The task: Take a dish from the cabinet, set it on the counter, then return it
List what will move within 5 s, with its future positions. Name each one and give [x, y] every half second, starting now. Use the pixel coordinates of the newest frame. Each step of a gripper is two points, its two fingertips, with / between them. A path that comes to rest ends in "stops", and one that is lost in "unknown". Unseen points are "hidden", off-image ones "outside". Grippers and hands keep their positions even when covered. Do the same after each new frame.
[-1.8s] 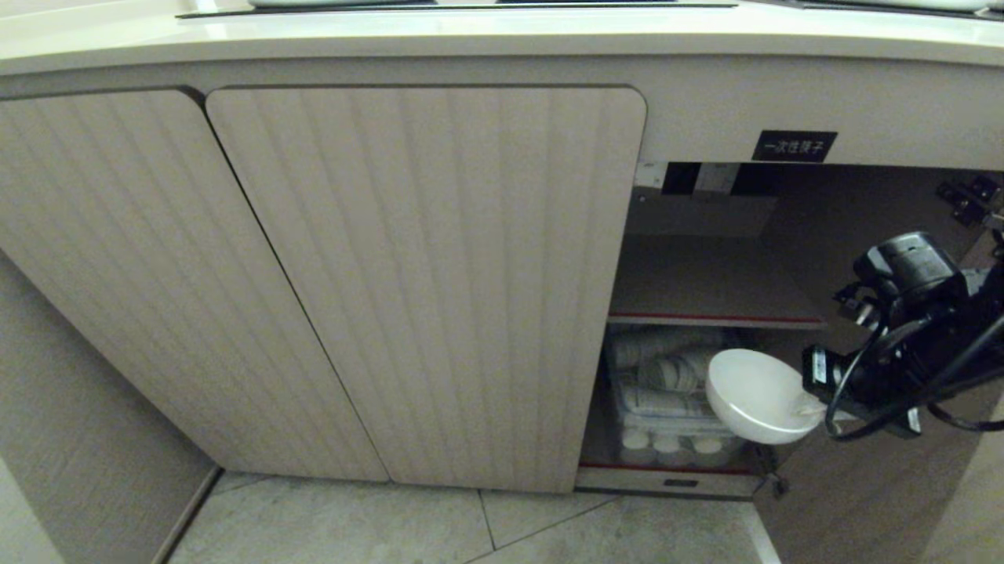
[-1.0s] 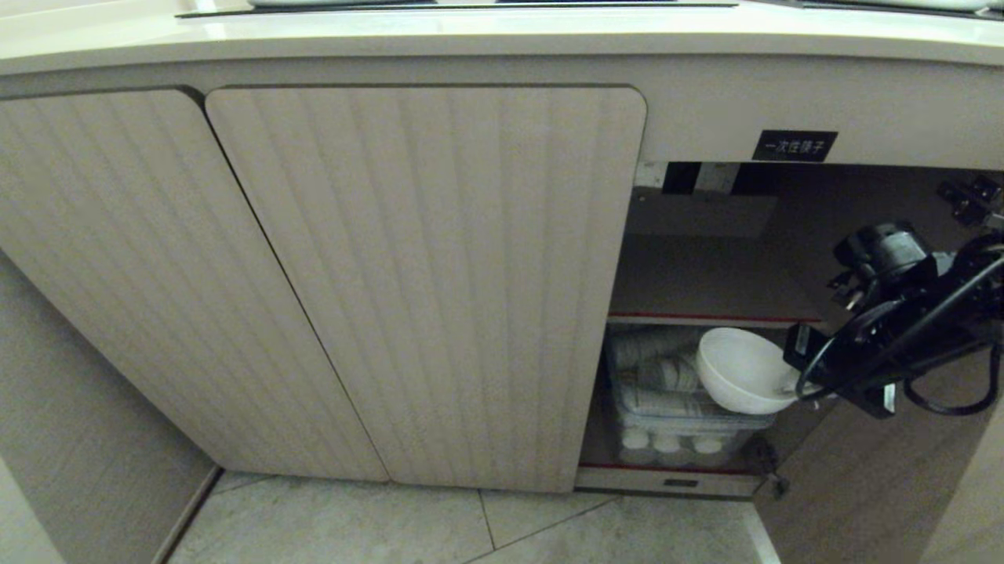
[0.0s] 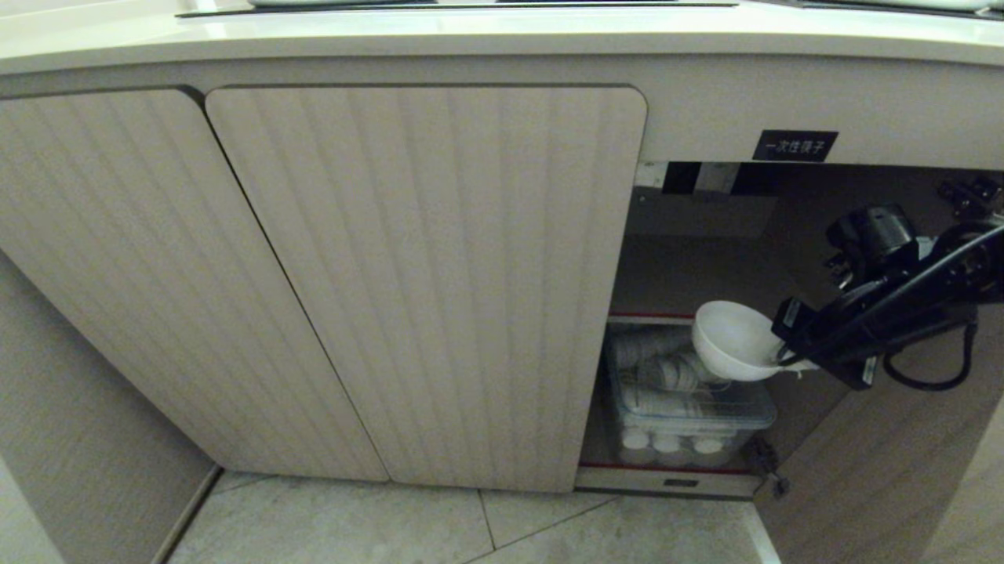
white bowl: [740, 342] [740, 336] [737, 327] [734, 319] [733, 317] [730, 314] [726, 307] [722, 303] [718, 296] stops
robot's right gripper: [769, 361]/[775, 365] [768, 356]/[774, 359] [763, 340]/[768, 344] [763, 337]/[768, 340] [763, 335]/[768, 338] [761, 334]/[767, 337] [754, 323]/[759, 326] [748, 322]/[754, 325] [744, 314]/[749, 317] stops

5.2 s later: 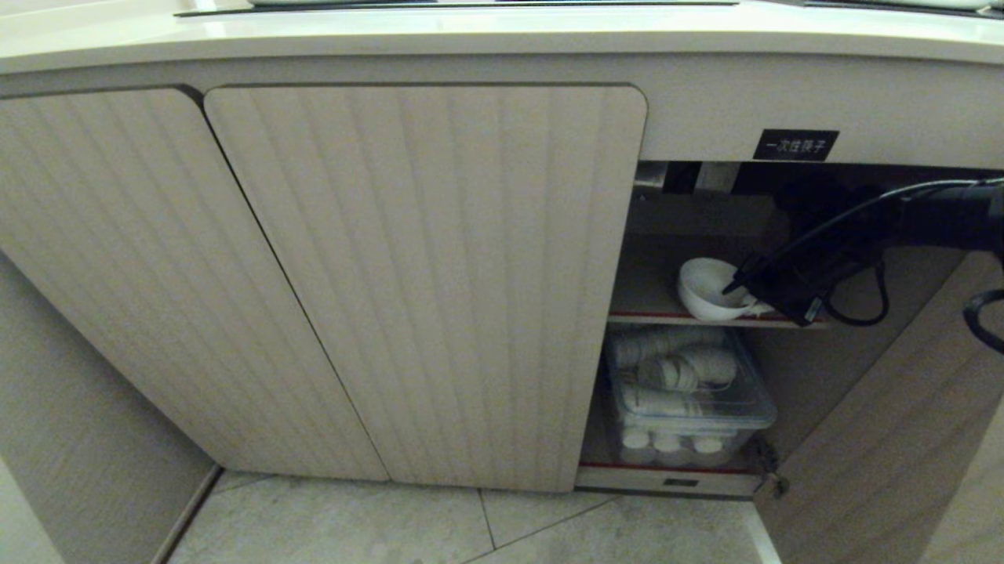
robot's right gripper: [741, 307]/[746, 310] [740, 305]/[744, 308] [735, 297]/[740, 300] [734, 299]/[739, 302] [734, 293]/[738, 296] [734, 293]/[738, 296] [734, 290]/[738, 293] [733, 293]/[737, 295] [734, 294]/[738, 297] [724, 288]/[749, 304] [717, 275]/[758, 300]

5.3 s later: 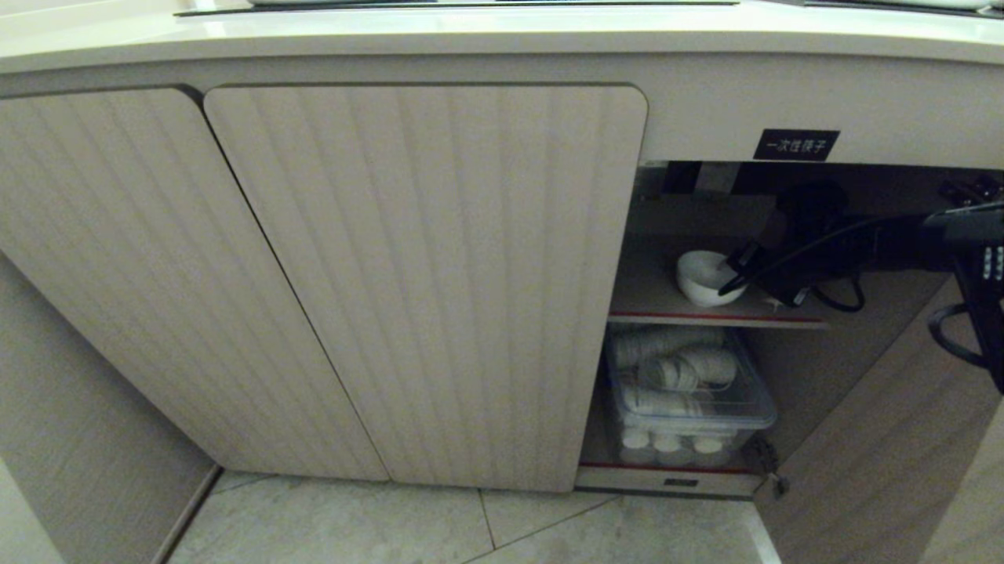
robot's right gripper: [721, 269]/[766, 297] [723, 253]/[770, 284] [723, 251]/[774, 277] [729, 247]/[781, 271] [749, 260]/[772, 269] [765, 266]/[767, 267] [771, 282]/[773, 283] [785, 289]/[788, 290] [812, 325]/[814, 326] [849, 381]/[852, 381] [883, 465]/[886, 465]

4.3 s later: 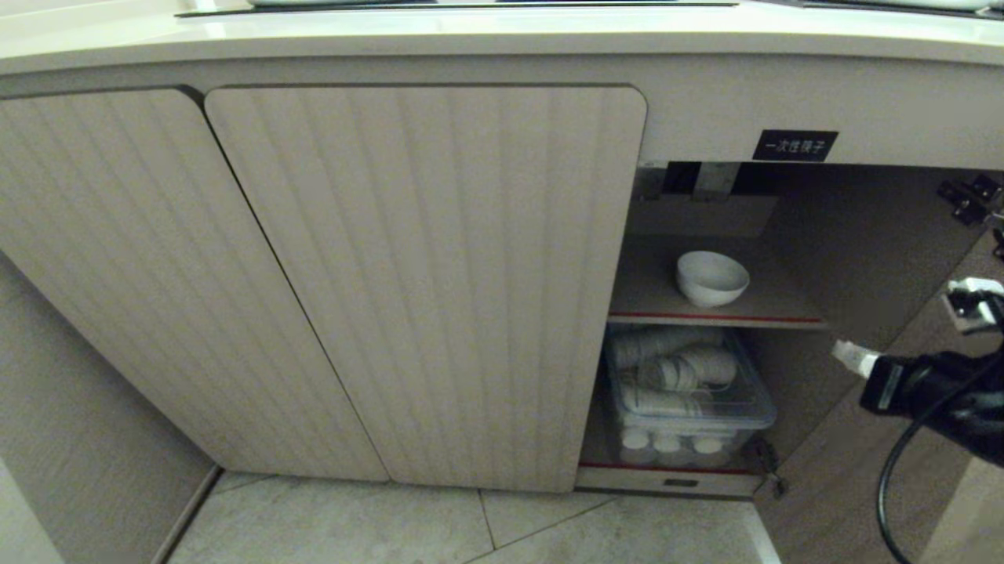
robot's right gripper: [838, 351]/[841, 351] [874, 450]/[877, 450] [908, 532]/[911, 532] outside outside outside outside stops

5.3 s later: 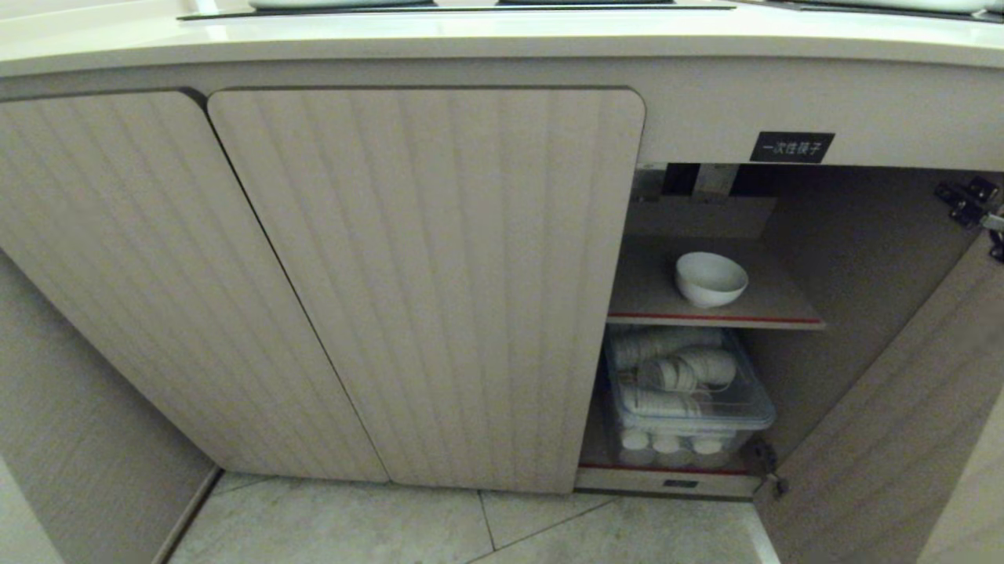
white bowl: [712, 279] [712, 278] [706, 268] [700, 256] [694, 244] [688, 233] [686, 234] [683, 235] [677, 236] [668, 238] [660, 239]

